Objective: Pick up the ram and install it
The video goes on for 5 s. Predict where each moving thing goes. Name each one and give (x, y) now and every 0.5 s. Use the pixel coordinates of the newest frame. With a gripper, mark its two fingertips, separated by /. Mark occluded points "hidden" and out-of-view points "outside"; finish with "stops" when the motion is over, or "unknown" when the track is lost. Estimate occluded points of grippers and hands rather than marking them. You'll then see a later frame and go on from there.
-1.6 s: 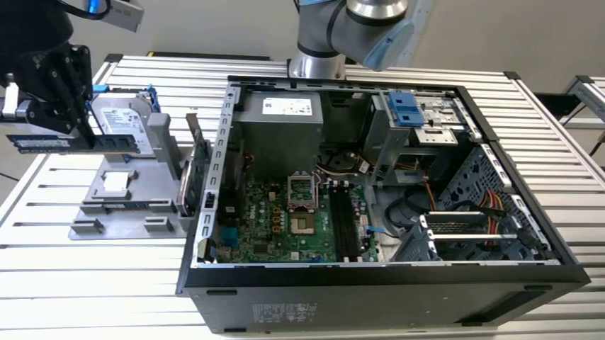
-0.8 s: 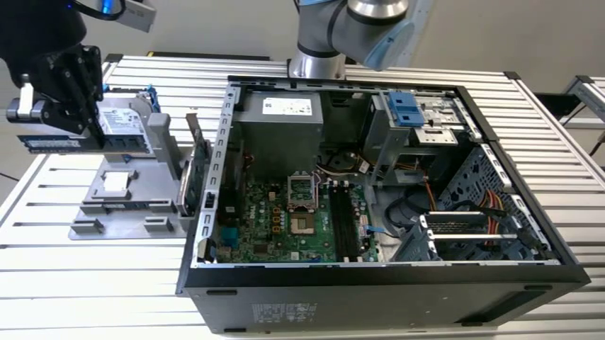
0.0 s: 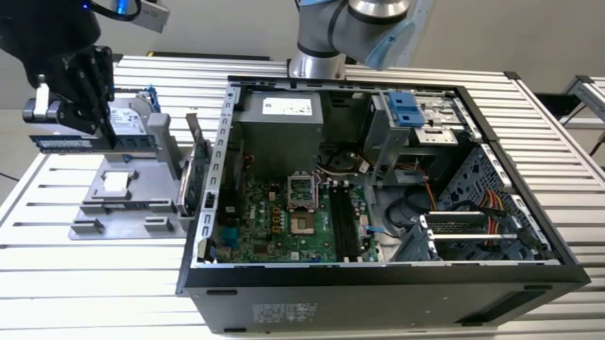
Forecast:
RAM stick: (95, 144) (102, 144) (109, 144) (114, 144) (119, 144) (124, 144) (127, 144) (130, 144) (133, 144) (137, 144) (142, 144)
gripper: (107, 144)/(107, 144) (114, 144)/(114, 144) (121, 144)/(121, 144) (126, 144)/(126, 144) (131, 144)/(131, 144) (135, 144)/(135, 144) (139, 145)/(139, 145) (142, 144)/(142, 144) (145, 144)/(145, 144) (148, 144)/(148, 144) (153, 144)/(153, 144)

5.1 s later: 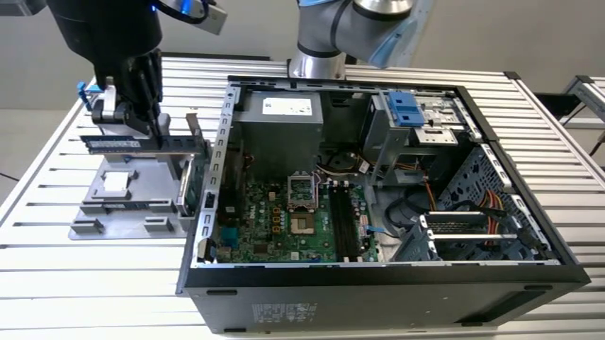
RAM stick: (143, 144) (147, 144) (152, 144) (156, 144) (158, 144) (161, 144) (165, 144) (169, 144) (175, 144) (181, 144) (187, 144)
gripper: (154, 145)/(154, 145) (161, 145)/(161, 145) (166, 144)/(166, 144) (168, 144)/(168, 144) (169, 144)/(169, 144) (172, 145)/(172, 145) (176, 145)/(176, 145) (182, 145)/(182, 145) (188, 145)/(188, 145) (195, 145)/(195, 145) (200, 145)/(200, 145)

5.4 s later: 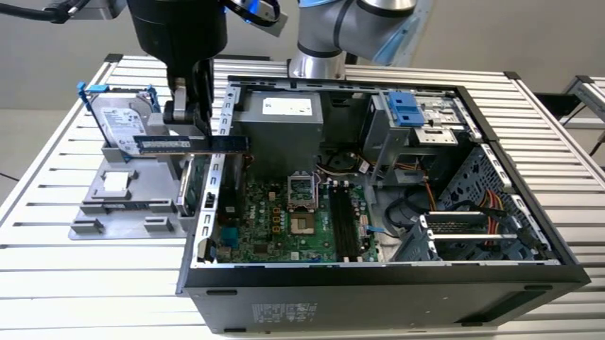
RAM stick: (192, 144) (196, 144) (200, 144) (205, 144) (210, 144) (215, 144) (220, 144) (225, 144) (230, 144) (237, 145) (242, 145)
gripper: (204, 145)/(204, 145) (208, 145)/(208, 145) (212, 145)/(212, 145) (216, 145)/(216, 145) (221, 145)/(221, 145) (225, 145)/(225, 145) (230, 145)/(230, 145) (236, 145)/(236, 145) (242, 145)/(242, 145) (247, 145)/(247, 145) (253, 145)/(253, 145)

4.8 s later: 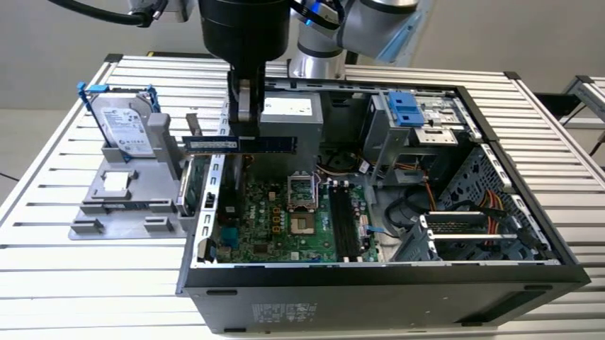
RAM stick: (240, 145) (245, 145) (251, 145) (257, 145) (263, 145) (268, 145) (274, 145) (279, 144) (286, 144) (293, 144) (299, 144)
gripper: (250, 145)/(250, 145) (256, 145)/(256, 145) (261, 146)/(261, 146) (268, 146)/(268, 146) (273, 146)/(273, 146) (278, 146)/(278, 146) (284, 146)/(284, 146) (290, 146)/(290, 146) (298, 146)/(298, 146) (304, 146)/(304, 146) (309, 145)/(309, 145)

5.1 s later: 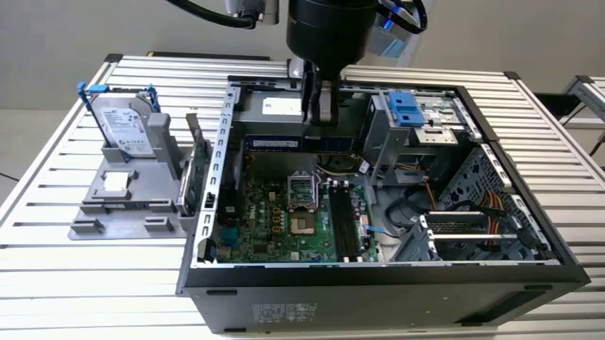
RAM stick: (300, 144) (305, 143) (310, 140) (316, 137) (321, 132) (326, 128) (331, 123) (335, 119) (342, 116) (349, 114) (352, 113)
gripper: (310, 145)/(310, 145) (315, 144)/(315, 144) (320, 141)/(320, 141) (325, 137)/(325, 137) (330, 133)/(330, 133) (335, 129)/(335, 129) (337, 123)/(337, 123) (342, 119)/(342, 119) (350, 117)/(350, 117) (357, 114)/(357, 114) (361, 111)/(361, 111)

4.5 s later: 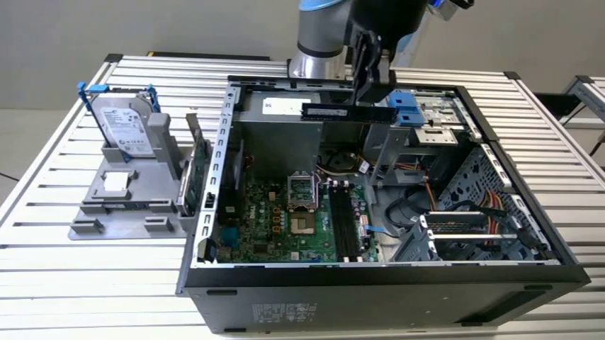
RAM stick: (349, 114) (352, 113) (356, 112) (359, 111) (362, 110) stops
gripper: (357, 114)/(357, 114) (361, 111)/(361, 111) (366, 111)/(366, 111) (368, 112)/(368, 112) stops

